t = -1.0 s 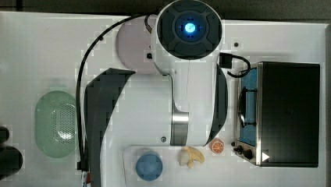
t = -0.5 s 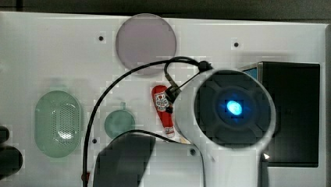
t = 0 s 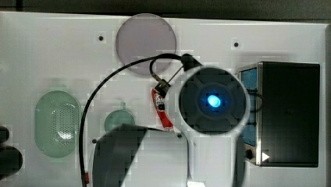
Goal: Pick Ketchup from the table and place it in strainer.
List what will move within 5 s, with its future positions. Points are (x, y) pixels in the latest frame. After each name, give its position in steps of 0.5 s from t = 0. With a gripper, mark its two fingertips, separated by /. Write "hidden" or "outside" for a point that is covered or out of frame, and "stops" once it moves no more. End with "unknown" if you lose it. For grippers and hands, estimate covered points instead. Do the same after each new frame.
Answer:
red ketchup bottle: (163, 110) hidden hidden hidden hidden (163, 108) (163, 106) hidden hidden (108, 116) (64, 114)
gripper: (194, 117)/(167, 94) (181, 105)/(153, 101) (180, 99)/(155, 102) (178, 103)/(156, 108) (174, 108)/(154, 112) (171, 106)/(156, 109) (175, 106)/(159, 109) (183, 99)/(164, 103) (165, 99)/(144, 102) (111, 111)/(90, 112) (64, 116)/(45, 118)

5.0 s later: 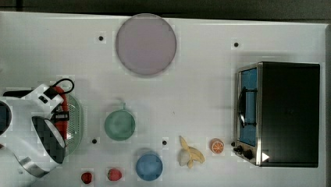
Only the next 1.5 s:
red ketchup bottle: (60, 114) (61, 118) (64, 120) (65, 120)
gripper: (63, 116)/(44, 118) (57, 119)/(38, 117) (64, 124)/(40, 121) (61, 115)/(34, 110)

